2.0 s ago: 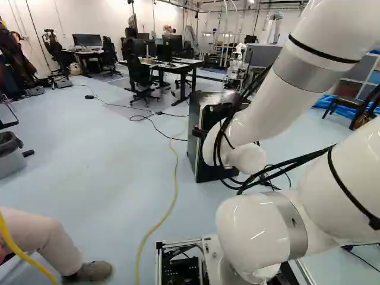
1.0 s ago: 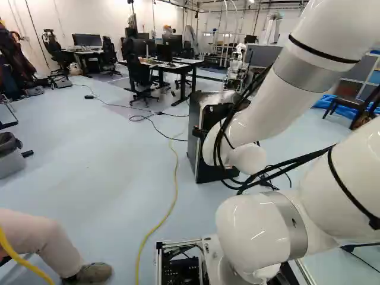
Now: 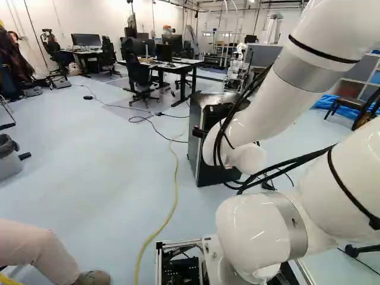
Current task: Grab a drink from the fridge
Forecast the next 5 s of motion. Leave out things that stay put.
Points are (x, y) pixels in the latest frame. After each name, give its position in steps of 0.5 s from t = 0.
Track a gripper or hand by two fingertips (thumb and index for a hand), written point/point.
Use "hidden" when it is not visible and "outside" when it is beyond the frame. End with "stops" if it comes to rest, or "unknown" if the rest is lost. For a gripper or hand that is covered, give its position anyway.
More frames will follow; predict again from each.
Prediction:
white game controller: hidden hidden hidden hidden hidden hidden (0, 234) (0, 230) (4, 239) (12, 239) (21, 237)
hand on the left: outside outside outside outside outside outside outside (0, 237)/(3, 243) (0, 243)/(11, 250) (7, 243)/(21, 249) (17, 240)/(30, 246)
hand on the right: outside outside outside outside outside outside (0, 232)/(5, 236) (0, 225)/(8, 231) (1, 233)/(16, 236) (9, 233)/(25, 235) (19, 230)/(35, 232)
robot's right gripper: (196, 128)/(222, 127) (196, 128)/(222, 127) (196, 128)/(222, 127) (196, 128)/(222, 127) (196, 128)/(222, 127) (195, 126)/(221, 125) (194, 124)/(219, 125) (193, 127)/(217, 130) (192, 129)/(215, 132) stops

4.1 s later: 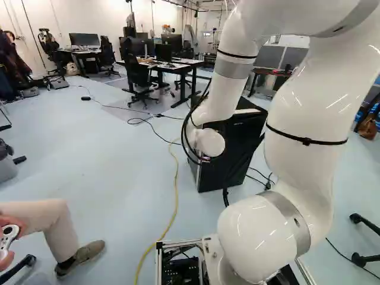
white game controller: (5, 241) (14, 239) (23, 236) (31, 234) stops
hand on the left: (0, 245)/(13, 252) (9, 242)/(23, 249) (19, 239)/(32, 245) (28, 237)/(42, 242) stops
hand on the right: (2, 235)/(18, 237) (11, 232)/(27, 235) (20, 230)/(36, 232) (30, 227)/(46, 229) (30, 227)/(46, 229) (30, 227)/(46, 229) (28, 229)/(45, 229) (26, 230)/(45, 229) stops
robot's right gripper: (192, 129)/(215, 133) (193, 130)/(215, 134) (194, 130)/(216, 135) (196, 130)/(217, 135) (199, 125)/(220, 132) (200, 122)/(220, 130) (199, 121)/(219, 128) (199, 120)/(219, 128) (202, 120)/(221, 128) (204, 120)/(223, 128) (206, 119)/(225, 128)

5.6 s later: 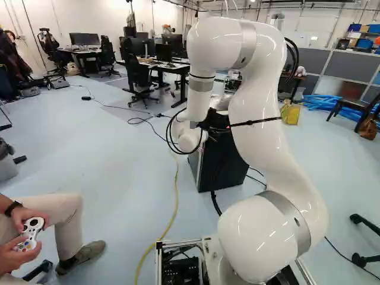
black mini fridge door: (229, 151) (230, 154) (232, 157) (233, 159) (233, 159) (237, 161) (241, 163) (246, 166) (255, 167) (264, 168) (271, 167)
robot's right gripper: (209, 120)/(228, 128) (210, 122)/(230, 131) (212, 126)/(233, 134) (213, 128)/(235, 136) (215, 128)/(237, 136) (221, 129)/(243, 139) (230, 134)/(253, 145) (242, 140)/(266, 153) (256, 147)/(282, 162) (273, 154)/(300, 173) (286, 155)/(311, 177)

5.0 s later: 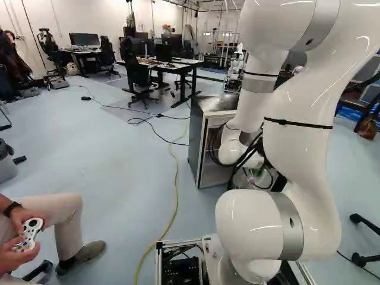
black mini fridge door: (271, 167) (278, 166) (283, 164) (286, 163) stops
hand on the right: (21, 232)/(43, 230) (22, 233)/(43, 230) (22, 233)/(43, 230) (22, 233)/(43, 230) (19, 230)/(42, 230) (19, 230)/(42, 230) (19, 230)/(42, 230) (20, 231)/(42, 230) (24, 229)/(42, 230) (25, 228)/(42, 230) (26, 227)/(42, 230)
robot's right gripper: (286, 155)/(311, 177) (297, 153)/(319, 176) (307, 152)/(326, 176) (318, 151)/(334, 175) (322, 151)/(337, 175) (311, 148)/(334, 170) (296, 144)/(323, 163) (279, 142)/(308, 157) (262, 137)/(290, 148) (243, 134)/(270, 141) (232, 136)/(258, 141)

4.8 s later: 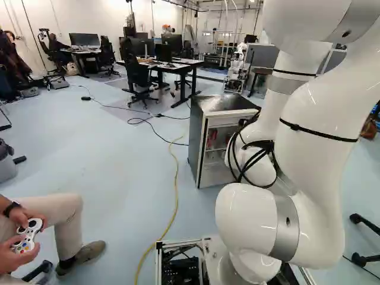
robot's right gripper: (236, 135)/(262, 141) (226, 139)/(252, 143) (216, 144)/(240, 147) (210, 145)/(233, 147) (209, 145)/(232, 147) (212, 144)/(234, 147) (216, 144)/(238, 146) (218, 143)/(240, 146) (220, 142)/(242, 145) stops

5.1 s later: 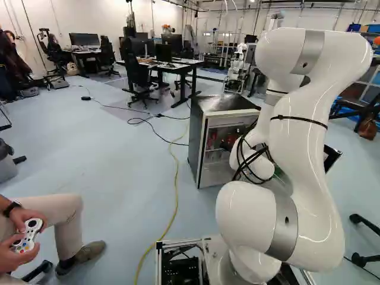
white game controller: (28, 235) (28, 235) (28, 237) (29, 250) (37, 257) (42, 263) (45, 271) (46, 269) stops
hand on the left: (23, 236)/(39, 243) (23, 236)/(39, 243) (21, 238)/(39, 245) (24, 251)/(40, 258) (33, 258)/(48, 266) (37, 267)/(52, 273) (39, 278)/(56, 283) (41, 276)/(56, 281) stops
hand on the right: (23, 231)/(42, 230) (23, 230)/(42, 230) (24, 230)/(42, 232) (26, 242)/(43, 243) (35, 249)/(53, 250) (40, 256)/(58, 255) (44, 264)/(62, 264) (46, 261)/(64, 262) stops
robot's right gripper: (222, 142)/(243, 144) (223, 145)/(243, 147) (223, 148)/(242, 150) (221, 150)/(240, 151) (221, 149)/(239, 150) (220, 148)/(238, 149) (220, 146)/(238, 147) (221, 145)/(239, 147) (222, 144)/(240, 145) stops

